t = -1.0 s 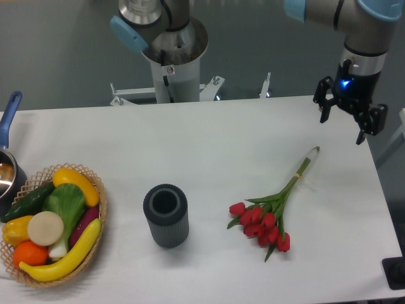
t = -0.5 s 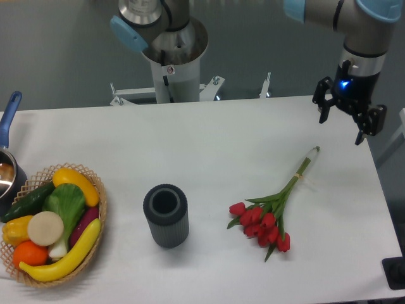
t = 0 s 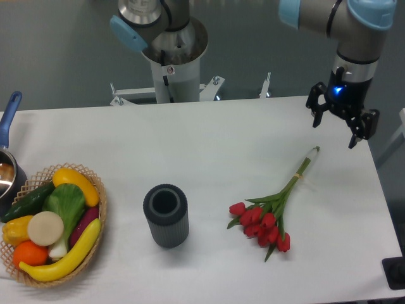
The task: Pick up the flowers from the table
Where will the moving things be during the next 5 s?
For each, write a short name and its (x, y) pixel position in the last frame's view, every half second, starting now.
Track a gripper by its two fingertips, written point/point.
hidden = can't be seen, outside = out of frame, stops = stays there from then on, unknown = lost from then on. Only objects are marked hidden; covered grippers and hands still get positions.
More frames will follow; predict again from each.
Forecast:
bouquet of red tulips: (273, 208) (273, 208) (273, 208) (273, 208) (273, 208) (273, 208) (273, 208) (273, 208) (271, 206) (278, 209) (284, 211)
gripper: (350, 145)/(317, 127) (334, 151)/(302, 131) (311, 171)/(280, 152) (308, 188)/(278, 170) (305, 194)/(276, 176) (302, 198)/(274, 180) (297, 202)/(272, 185) (295, 199)/(274, 185) (289, 196)/(278, 189) (289, 195)/(281, 191) (294, 192)/(288, 189)

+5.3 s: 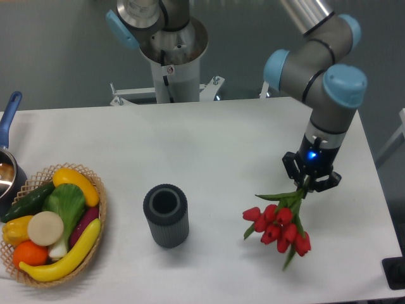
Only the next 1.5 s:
bouquet of red tulips: (288, 212) (292, 216) (302, 192) (311, 180)
gripper: (305, 194)/(299, 191) (300, 204)/(292, 201) (307, 187)/(299, 183) (311, 183)/(302, 179)

